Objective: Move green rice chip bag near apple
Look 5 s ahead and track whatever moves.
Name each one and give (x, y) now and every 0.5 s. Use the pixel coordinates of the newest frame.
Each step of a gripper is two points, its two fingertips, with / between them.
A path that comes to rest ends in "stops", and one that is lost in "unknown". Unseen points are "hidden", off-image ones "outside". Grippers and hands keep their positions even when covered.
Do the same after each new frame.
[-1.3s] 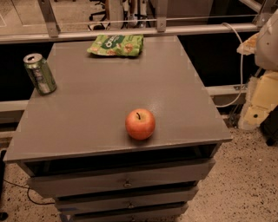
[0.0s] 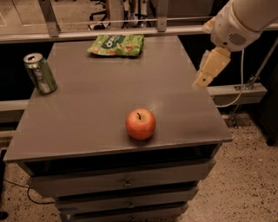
robot gripper: (198, 88)/(195, 80) (175, 77)/(173, 71) (168, 74)/(166, 69) (149, 64)/(148, 59) (129, 54)/(129, 49) (122, 53)/(122, 47) (117, 53)/(119, 45) (117, 55)/(120, 45) (118, 54)/(121, 44) (120, 50)/(122, 44) (122, 47)/(123, 43)

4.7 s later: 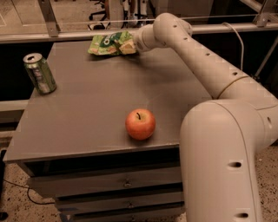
green rice chip bag: (114, 44) (118, 43) (124, 42) (139, 49) (150, 64) (155, 75) (156, 81) (157, 82) (157, 83) (159, 86) (159, 87)
robot gripper: (120, 48)/(122, 44) (124, 46)/(126, 42) (132, 42)/(132, 39) (147, 49)/(147, 45) (159, 63)/(159, 59) (163, 74)/(163, 70) (164, 80)/(164, 76) (164, 81)/(164, 77) (164, 84)/(164, 77) (157, 95)/(160, 80) (159, 99)/(162, 82)

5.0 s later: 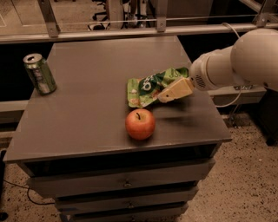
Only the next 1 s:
robot gripper: (159, 99)/(162, 82) (179, 92)/(181, 83) (212, 83)/(212, 80)

